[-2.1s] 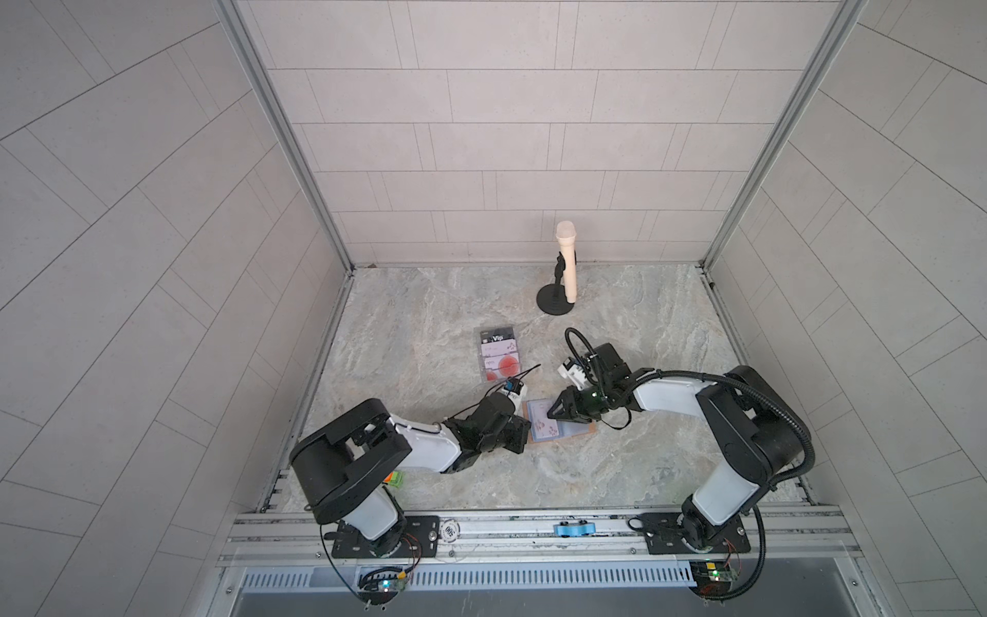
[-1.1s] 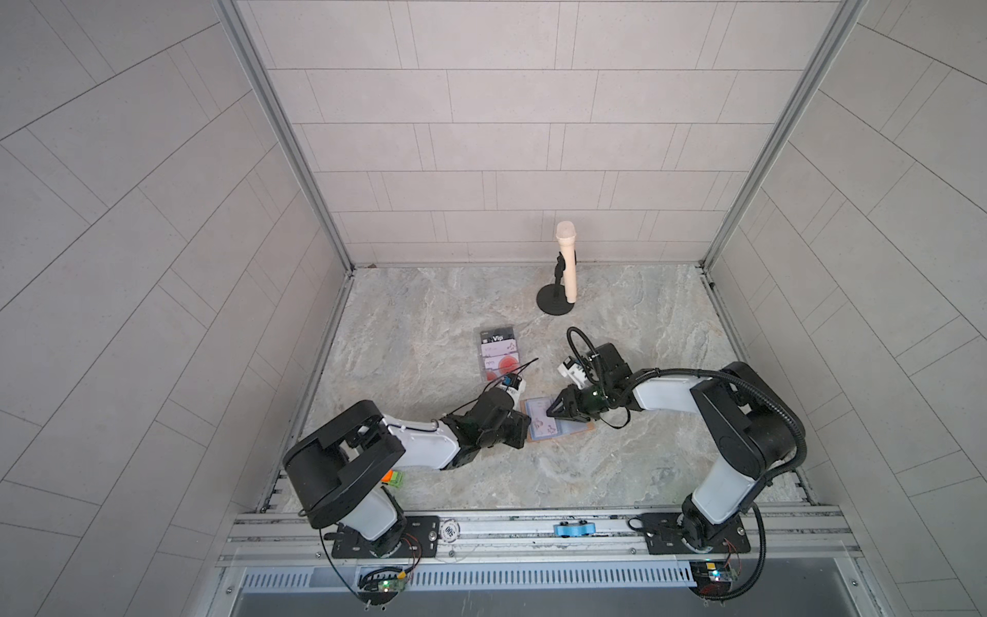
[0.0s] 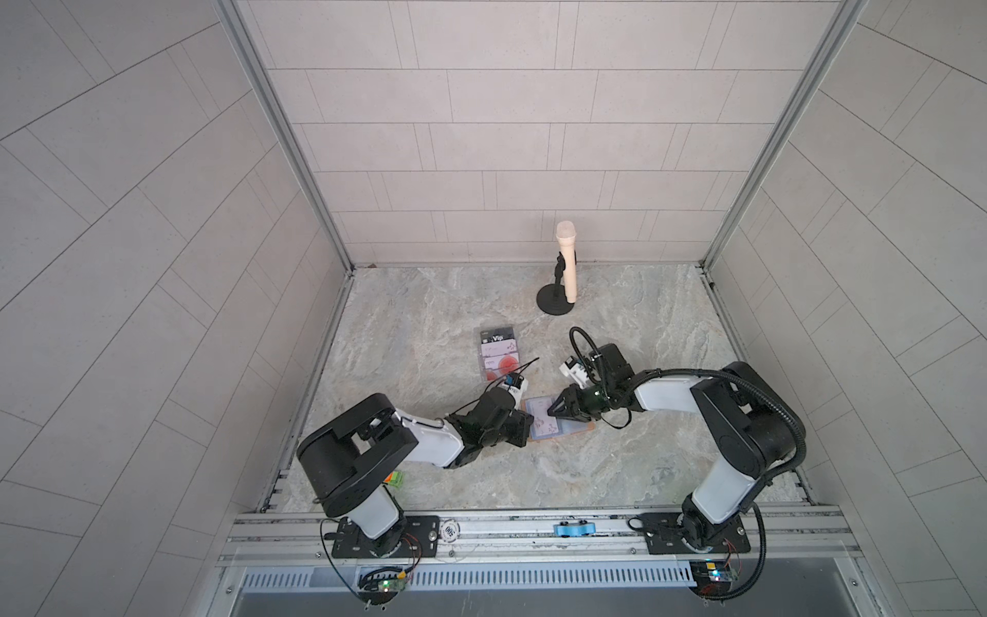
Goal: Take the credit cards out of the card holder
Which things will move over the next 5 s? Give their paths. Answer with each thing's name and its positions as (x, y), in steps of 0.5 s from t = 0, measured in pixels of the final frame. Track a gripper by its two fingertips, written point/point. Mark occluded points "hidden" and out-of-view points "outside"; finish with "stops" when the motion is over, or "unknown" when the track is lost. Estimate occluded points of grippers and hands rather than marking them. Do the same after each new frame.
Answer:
pale pink credit card: (543, 418) (543, 417) (544, 416) (544, 416) (545, 416) (546, 416) (547, 415) (553, 412) (562, 407) (573, 401) (568, 395)
left gripper: (532, 421)/(532, 416) (532, 420)/(532, 415) (532, 420)/(532, 415) (533, 419)/(533, 414) (534, 417)/(534, 413) (534, 416)/(534, 412) (535, 415)/(535, 411) (535, 415)/(535, 410) (535, 415)/(535, 410) (536, 413)/(535, 408) (540, 406)/(531, 396)
right gripper: (549, 416)/(546, 412) (547, 414)/(545, 410) (542, 415)/(541, 410) (541, 415)/(540, 410) (542, 414)/(541, 409) (544, 412)/(542, 407) (545, 410)/(544, 405) (553, 409)/(551, 405) (564, 409)/(562, 406) (575, 402)/(574, 399) (572, 397)/(571, 394)

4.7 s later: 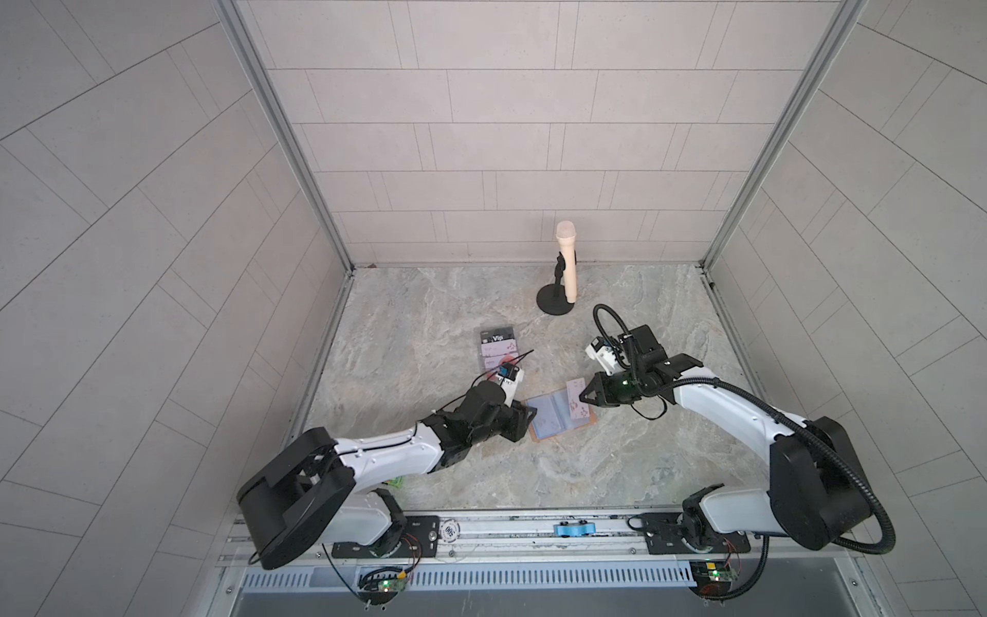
pale pink credit card: (577, 398) (563, 393) (551, 399) (544, 406) (544, 409) (543, 399) (543, 375) (543, 348) (542, 338) (538, 336) (537, 332)
left gripper: (537, 412)/(535, 407) (542, 402)/(529, 389) (544, 400)/(535, 392) (544, 401)/(541, 396) (543, 401)/(541, 396) (542, 392)/(541, 388) (540, 369)/(538, 365) (538, 344)/(535, 340) (535, 335)/(532, 331) (530, 334)/(527, 329) (527, 330)/(524, 325)
right gripper: (580, 400)/(578, 396) (567, 396)/(565, 393) (556, 402)/(554, 399) (549, 408)/(547, 405) (549, 410)/(547, 407) (551, 401)/(550, 397) (557, 385)/(556, 380) (553, 367)/(554, 362) (545, 356)/(546, 352) (542, 346)/(544, 342) (540, 344)/(541, 339)

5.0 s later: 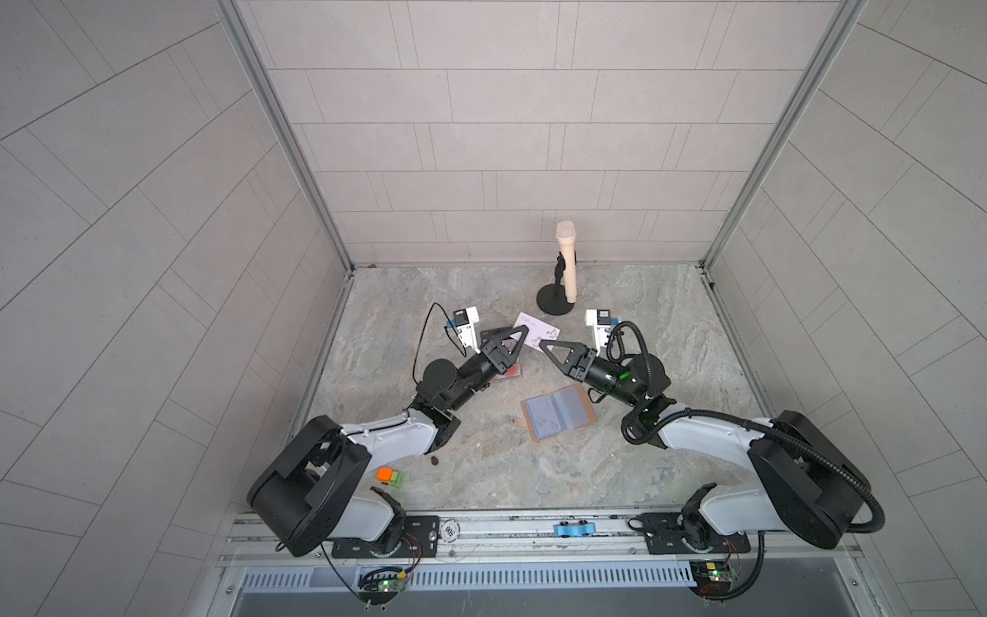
pale pink credit card: (537, 332) (539, 358) (536, 393) (528, 408) (522, 413) (522, 410) (515, 392) (504, 362) (503, 347) stops
left gripper: (527, 330)/(524, 325) (527, 339)/(524, 334) (523, 375)/(521, 370) (521, 401)/(519, 396) (520, 408)/(518, 404) (521, 411)/(519, 406) (514, 397)/(512, 393) (503, 367)/(500, 364) (502, 353)/(499, 349) (502, 346)/(498, 343) (500, 344)/(497, 341)
right gripper: (540, 344)/(541, 339) (547, 367)/(547, 364) (548, 399)/(547, 395) (542, 412)/(542, 407) (537, 415)/(537, 410) (536, 415)/(539, 398) (546, 408)/(546, 390) (573, 397)/(566, 388) (591, 397)/(585, 387) stops

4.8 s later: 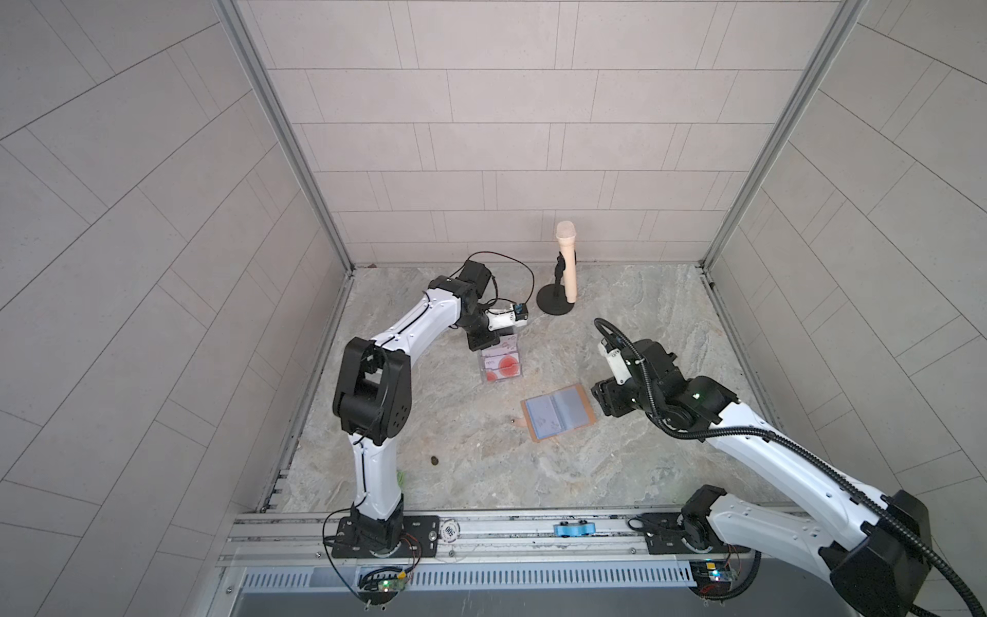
left gripper: (500, 344)/(497, 341) (501, 344)/(498, 341) (501, 345)/(498, 341) (500, 347)/(497, 342) (496, 340)/(493, 334) (490, 330)/(488, 321) (493, 370)/(494, 362) (519, 404)/(520, 395) (533, 430)/(533, 422) (536, 437)/(536, 430) (527, 433)/(527, 427)
right gripper: (598, 400)/(591, 389) (598, 400)/(592, 389) (599, 400)/(593, 389) (600, 400)/(594, 389) (599, 400)/(593, 389) (597, 400)/(591, 389) (591, 404)/(584, 393) (583, 407)/(575, 396) (579, 408)/(573, 399) stops

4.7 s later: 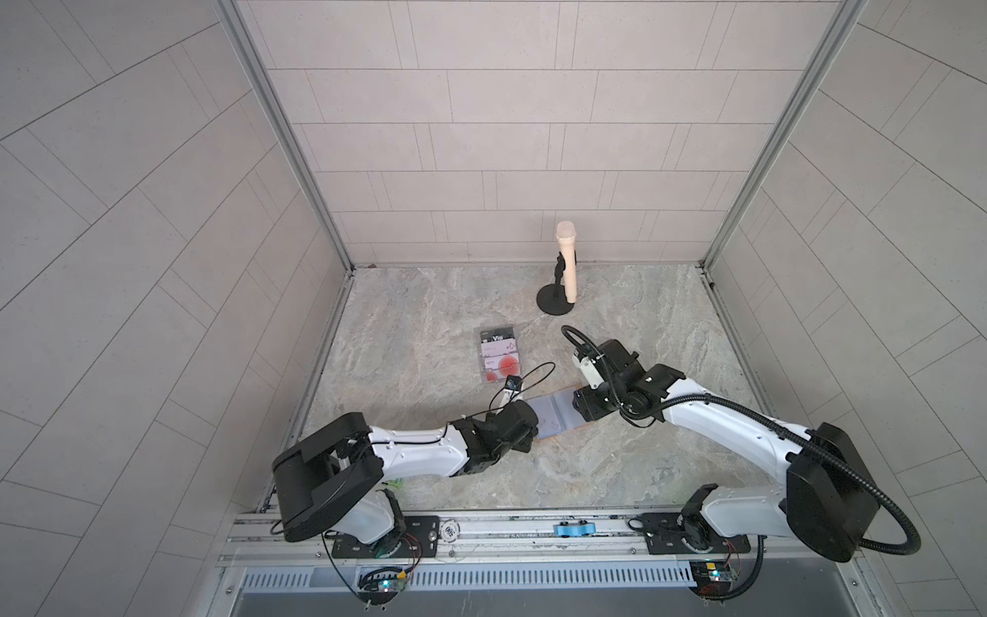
right gripper: (578, 410)/(572, 401) (572, 414)/(566, 405) (558, 423)/(553, 413) (550, 423)/(545, 413) (543, 422)/(538, 413) (540, 421)/(535, 412) (535, 421)/(530, 411) stops

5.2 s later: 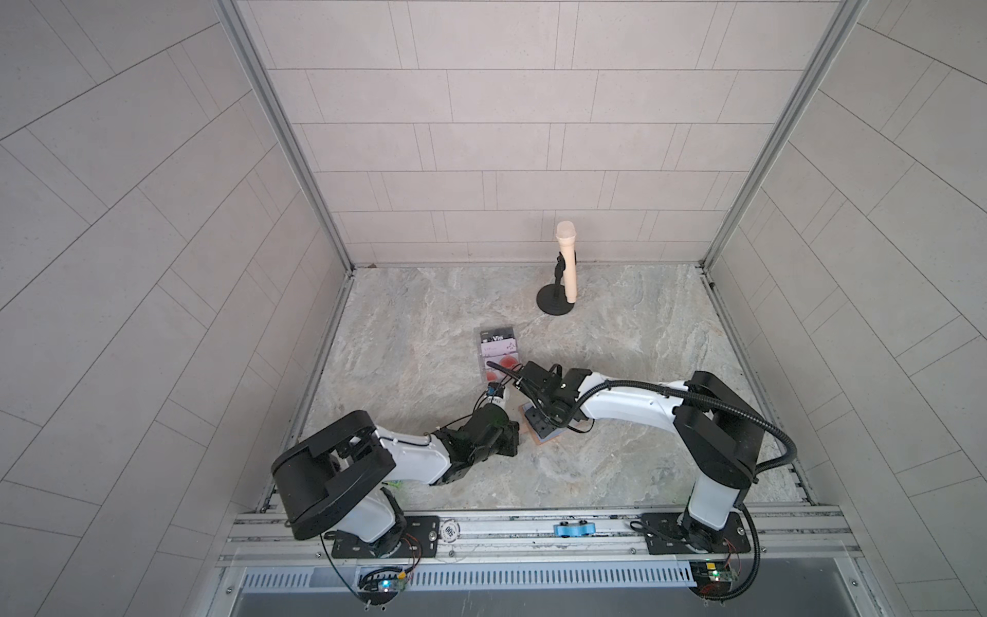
right gripper: (531, 421)/(524, 412) (529, 421)/(523, 412) (529, 419)/(523, 410) (533, 415)/(527, 405) (541, 413)/(535, 404) (551, 410)/(545, 401) (561, 407)/(554, 398) (571, 403)/(563, 393) (561, 415)/(556, 406) (549, 425)/(546, 418) (550, 428)/(546, 422)

